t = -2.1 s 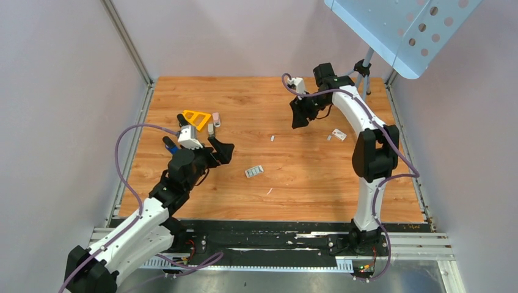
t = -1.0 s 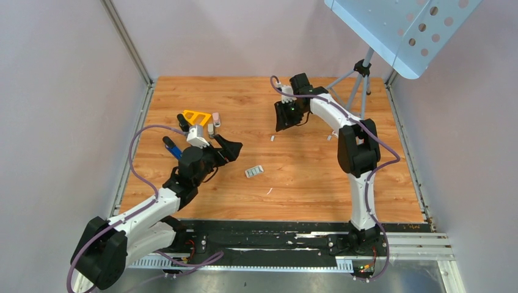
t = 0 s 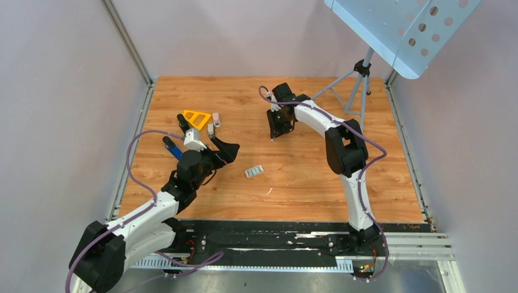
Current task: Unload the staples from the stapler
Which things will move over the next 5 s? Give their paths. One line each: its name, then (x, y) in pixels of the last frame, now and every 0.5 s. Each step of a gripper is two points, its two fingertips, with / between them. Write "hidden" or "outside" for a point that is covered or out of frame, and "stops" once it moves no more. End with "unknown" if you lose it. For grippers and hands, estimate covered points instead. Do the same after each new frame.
small silver staple strip: (273, 138) (273, 138) (273, 138) (273, 138) (273, 139) (273, 143) (271, 145) (263, 149) (258, 144) (259, 148) (257, 160)
robot's left gripper: (222, 150)/(238, 144) (221, 151)/(236, 145) (221, 152)/(236, 145) (221, 152)/(236, 145) (221, 152)/(236, 145) (221, 152)/(236, 145) (225, 149)/(237, 144) (233, 149)/(242, 144) (243, 150)/(247, 143) (243, 147)/(246, 142) (227, 147)/(237, 141)
robot's right gripper: (272, 137)/(275, 137) (272, 137)/(275, 136) (273, 138)/(275, 138) (274, 138)/(275, 137) (274, 138)/(274, 138) (274, 142)/(274, 142) (273, 144)/(273, 144) (264, 148)/(264, 148) (259, 142)/(259, 142) (260, 147)/(260, 147) (257, 158)/(257, 158)

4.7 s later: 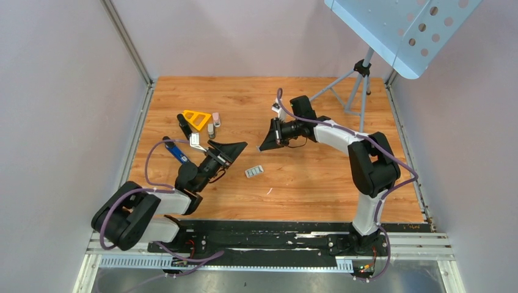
small silver staple strip: (259, 150) (256, 165) (256, 168) stops
robot's left gripper: (242, 147)/(246, 142) (218, 152)/(229, 145) (209, 167)/(221, 159) stops
robot's right gripper: (260, 149)/(260, 149) (256, 163)/(256, 163) (255, 166)/(255, 166) (257, 166)/(257, 166) (256, 169)/(256, 169) stops

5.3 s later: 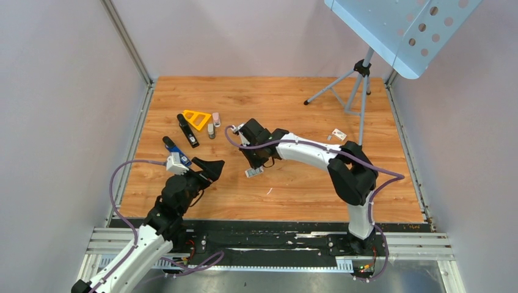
small silver staple strip: (329, 138) hidden (329, 138) (329, 138) (329, 138) (329, 138) (329, 138) (329, 138) (327, 141) (314, 143) (302, 143)
robot's left gripper: (210, 169)/(222, 160) (208, 165)/(217, 157) (209, 165)/(218, 157) (211, 164)/(220, 156) (211, 165)/(220, 156) (211, 164)/(220, 156) (211, 164)/(220, 156) (212, 164)/(221, 155) (216, 161)/(225, 154) (220, 159)/(229, 154) (225, 159)/(234, 154)
robot's right gripper: (252, 166)/(254, 164) (270, 158)/(272, 153) (311, 143)/(316, 140) (333, 134)/(335, 134) (331, 137)/(333, 137) (330, 138)/(332, 138) (329, 139)/(331, 139) (331, 139)/(331, 139) (329, 142)/(329, 142) (317, 144)/(317, 144) (305, 145)/(305, 145)

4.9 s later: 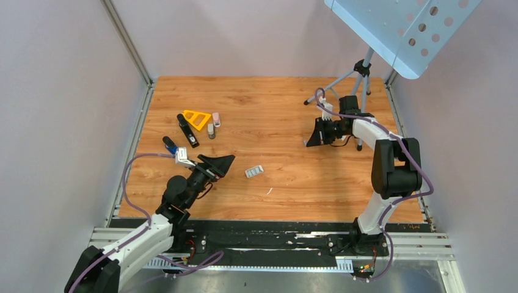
small silver staple strip: (305, 143) (289, 144) (275, 143) (267, 144) (263, 146) (263, 147) (263, 147) (263, 147) (262, 148) (257, 151) hidden
robot's left gripper: (224, 159)/(233, 155) (235, 156)/(244, 153) (242, 151)/(248, 148) (252, 146)/(255, 142) (260, 144)/(261, 140) (264, 143)/(264, 141) (263, 144)/(263, 141) (262, 144)/(262, 142) (262, 143)/(262, 142) (251, 149)/(251, 148) (248, 137)/(249, 136)
robot's right gripper: (307, 145)/(307, 145) (292, 146)/(292, 146) (277, 145)/(277, 145) (266, 147)/(266, 147) (264, 147)/(264, 147) (263, 148)/(263, 148) (263, 148)/(263, 148) (263, 148)/(263, 148) (263, 148)/(263, 148) (266, 152)/(267, 153) (271, 154)/(273, 154)

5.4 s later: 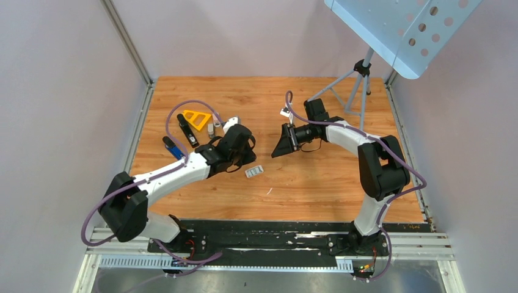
robot's left gripper: (253, 156)/(254, 155) (252, 161)/(254, 160) (252, 160)/(254, 159) (252, 163)/(253, 162) (252, 166)/(254, 166) stops

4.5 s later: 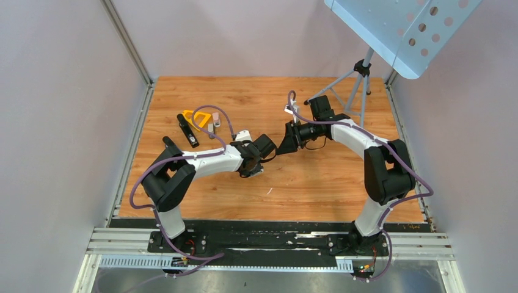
robot's left gripper: (251, 170)/(253, 169) (250, 170)/(253, 169) (250, 170)/(253, 169) (250, 167)/(254, 166) (242, 156)/(253, 153) (216, 157)/(236, 152) (223, 164)/(237, 158) (236, 167)/(247, 161) (239, 169)/(246, 164) (239, 175)/(244, 172) (243, 176)/(246, 174)
robot's right gripper: (277, 152)/(279, 150) (277, 152)/(279, 150) (277, 152)/(279, 150) (277, 153)/(279, 150) (278, 154)/(280, 151) (282, 149)/(284, 144) (278, 152)/(281, 148) (274, 154)/(277, 152) (264, 168)/(265, 167) (261, 169)/(262, 168) (260, 171)/(261, 171)

